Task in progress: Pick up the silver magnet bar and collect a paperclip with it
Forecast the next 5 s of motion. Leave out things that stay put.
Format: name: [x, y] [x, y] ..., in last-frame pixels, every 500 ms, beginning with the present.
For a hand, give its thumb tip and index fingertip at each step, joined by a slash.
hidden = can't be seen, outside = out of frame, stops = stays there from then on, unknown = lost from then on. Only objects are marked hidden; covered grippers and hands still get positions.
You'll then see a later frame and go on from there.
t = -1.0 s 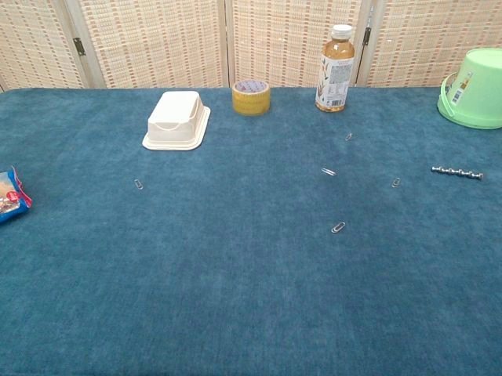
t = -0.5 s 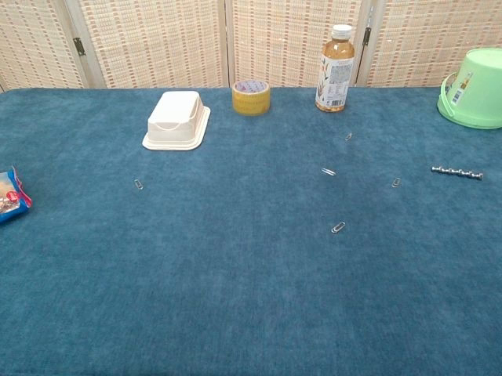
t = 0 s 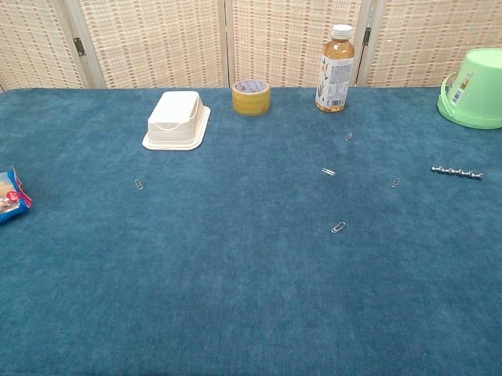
silver magnet bar: [457, 172] [457, 172] [457, 172] [457, 172] [459, 171] [460, 169] [460, 169] [457, 166] [439, 154] [418, 148] [403, 152]
robot hand: outside [477, 146]/[474, 130] [449, 168]/[446, 153] [433, 171]/[432, 160] [433, 171]/[432, 164] [434, 171]/[432, 166] [435, 172]/[434, 166] [434, 165]/[433, 161] [424, 149]/[425, 144] [414, 139]/[415, 134] [406, 142]/[406, 137]

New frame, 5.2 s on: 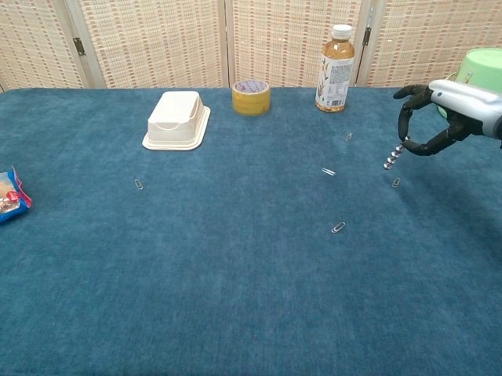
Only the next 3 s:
silver magnet bar: [397, 154] [410, 165] [411, 160] [441, 147] [483, 150] [479, 173] [478, 183]
silver paperclip: [396, 183] [396, 183] [398, 175] [424, 163] [463, 166] [468, 194] [477, 199]
robot hand: [403, 143]/[403, 138] [417, 155]/[417, 150] [417, 150]/[418, 146] [450, 137]/[450, 132] [495, 139]/[494, 134] [493, 148]/[498, 112] outside

